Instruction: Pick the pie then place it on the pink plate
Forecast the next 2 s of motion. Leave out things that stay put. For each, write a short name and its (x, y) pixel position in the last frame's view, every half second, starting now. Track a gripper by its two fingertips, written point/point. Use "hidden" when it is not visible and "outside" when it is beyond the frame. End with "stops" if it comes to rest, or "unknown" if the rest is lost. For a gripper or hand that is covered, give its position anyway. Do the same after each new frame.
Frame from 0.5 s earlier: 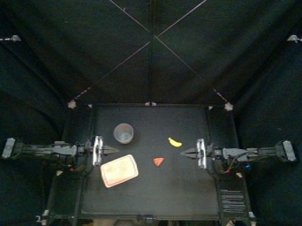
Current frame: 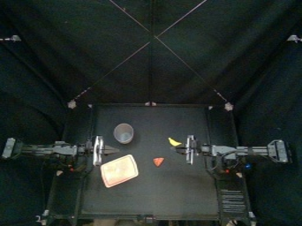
right gripper: (170, 149)/(170, 147) (164, 151)/(162, 139) (162, 157)/(160, 145) (161, 163)/(158, 151) (159, 169)/(155, 157)

